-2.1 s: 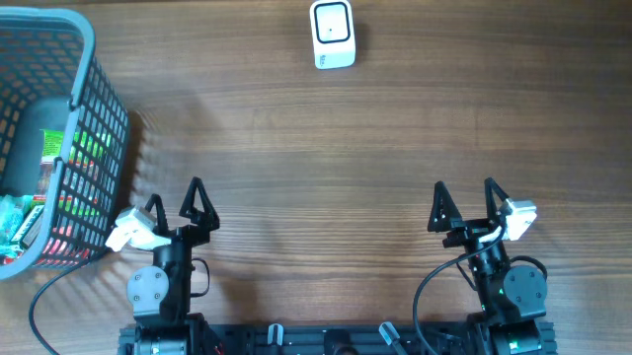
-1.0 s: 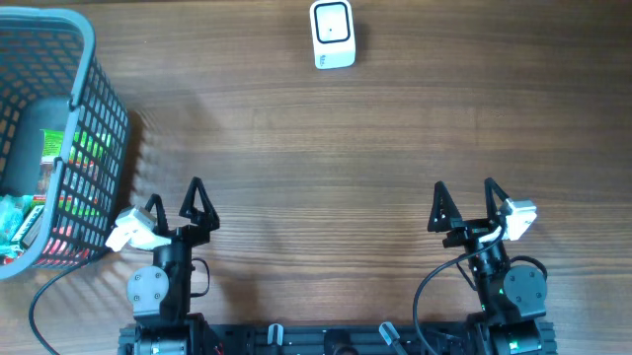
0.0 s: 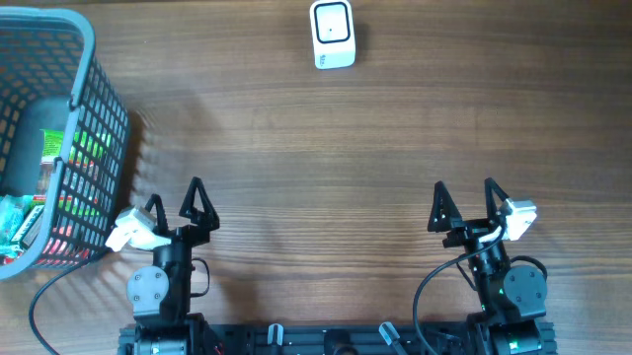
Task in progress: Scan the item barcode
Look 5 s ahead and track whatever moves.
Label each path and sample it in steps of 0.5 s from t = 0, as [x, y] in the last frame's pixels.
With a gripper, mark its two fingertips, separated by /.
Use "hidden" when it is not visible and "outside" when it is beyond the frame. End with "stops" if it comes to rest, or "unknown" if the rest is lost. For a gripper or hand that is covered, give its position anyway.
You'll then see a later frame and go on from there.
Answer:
green snack bag: [71, 172] [71, 172] [71, 172] [71, 172] [71, 172] [40, 144] [51, 121] [190, 124] [327, 130] [365, 161] [366, 168]
robot's left gripper: [158, 194]/[195, 180] [156, 216]/[199, 201] [36, 105]/[104, 67] outside [37, 201]/[80, 168] [78, 192]/[78, 191] outside [177, 97]/[177, 97] [316, 157]/[316, 157] [345, 166]/[386, 153] [143, 63]/[190, 26]

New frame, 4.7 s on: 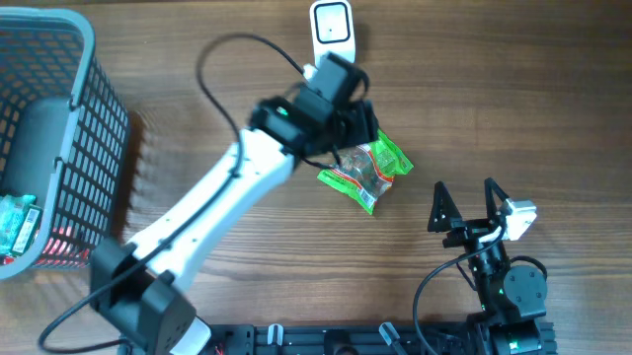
small pink and white packet: [65, 237] [65, 237] [65, 237] [65, 237] [65, 237] [71, 237] [75, 232] [79, 223] [79, 221] [81, 218] [83, 214]
red stick sachet: [43, 253] [43, 253] [43, 253] [43, 253] [43, 253] [53, 252] [59, 248] [65, 243] [71, 238] [73, 232] [76, 225]
robot's left gripper: [342, 134]/[377, 125] [32, 95]/[69, 41] outside [33, 241]/[52, 192] [52, 256]/[68, 208] [60, 257]/[73, 212] [62, 241]/[71, 202] [65, 238]/[74, 198] [62, 236]/[72, 187] [72, 251]/[82, 203] [65, 245]/[74, 206]

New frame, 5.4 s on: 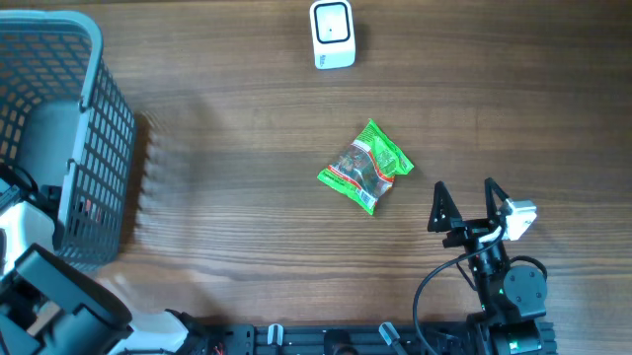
small pink and white packet: [84, 211] [75, 168] [165, 159] [281, 182] [292, 187] [295, 183] [312, 187] [316, 172] stops
red stick sachet: [79, 219] [91, 206] [91, 206] [91, 206] [91, 206] [91, 206] [91, 206] [91, 206] [91, 206] [91, 203] [92, 189]
robot's left gripper: [78, 214]/[79, 211] [32, 151]/[32, 149] [169, 129]/[171, 128] [294, 172]/[305, 170] [242, 92]/[287, 72] [303, 178]/[305, 178] [294, 174]/[329, 174] [283, 160]/[331, 157] outside/[40, 43] [47, 197]/[59, 150] [85, 211]/[89, 173]

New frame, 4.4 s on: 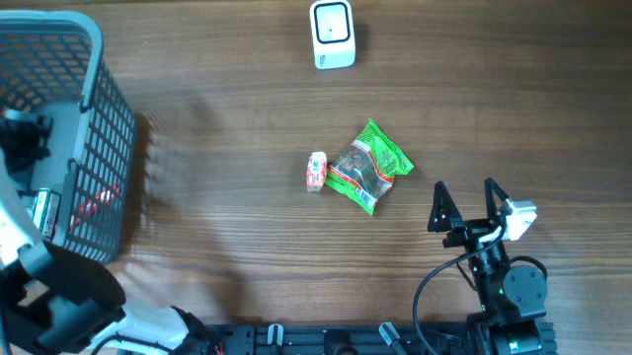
red stick sachet: [91, 206] [92, 192] [93, 177] [103, 181] [103, 181] [101, 177] [99, 173] [96, 170] [93, 166] [97, 178] [97, 186]
robot's left gripper: [32, 190]/[47, 139] [87, 214]/[91, 176] [89, 194]/[89, 193] [44, 129]/[44, 129] [55, 191]/[57, 146] [92, 200]/[98, 156] [92, 196]/[97, 151] [78, 183]/[81, 135] [83, 183]/[88, 138] [91, 194]/[97, 148] [91, 208]/[78, 162]

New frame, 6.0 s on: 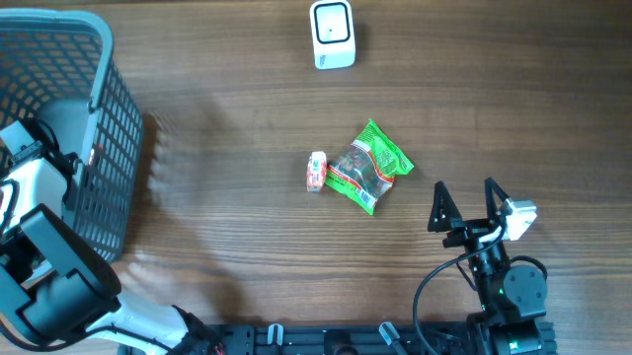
robot's left gripper: [85, 191]/[84, 189] [37, 173]/[34, 167] [73, 205]/[66, 158] [80, 203]/[88, 162] [73, 175]/[92, 149] [88, 188]/[113, 167] [77, 207]/[74, 159] [93, 215]/[81, 181] [86, 204]/[72, 176] [83, 201]/[82, 200] [64, 193]/[64, 193]

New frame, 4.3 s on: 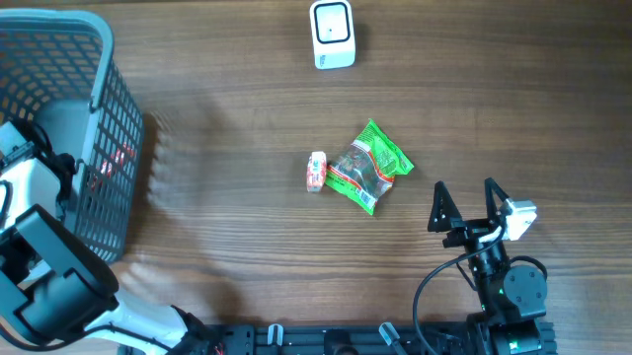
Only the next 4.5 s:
red stick sachet: [106, 172] [98, 173] [94, 175] [94, 175] [95, 176] [67, 149] [118, 153] [213, 187] [271, 207] [271, 207]
robot's left gripper: [85, 204]/[75, 183] [91, 210]/[91, 210] [44, 195]/[34, 164] [69, 159]/[96, 137] [83, 169]/[122, 153] [94, 153]/[94, 153] [127, 130]/[128, 130] [215, 124]/[252, 111] [15, 138]/[62, 90] [32, 212]/[70, 174]

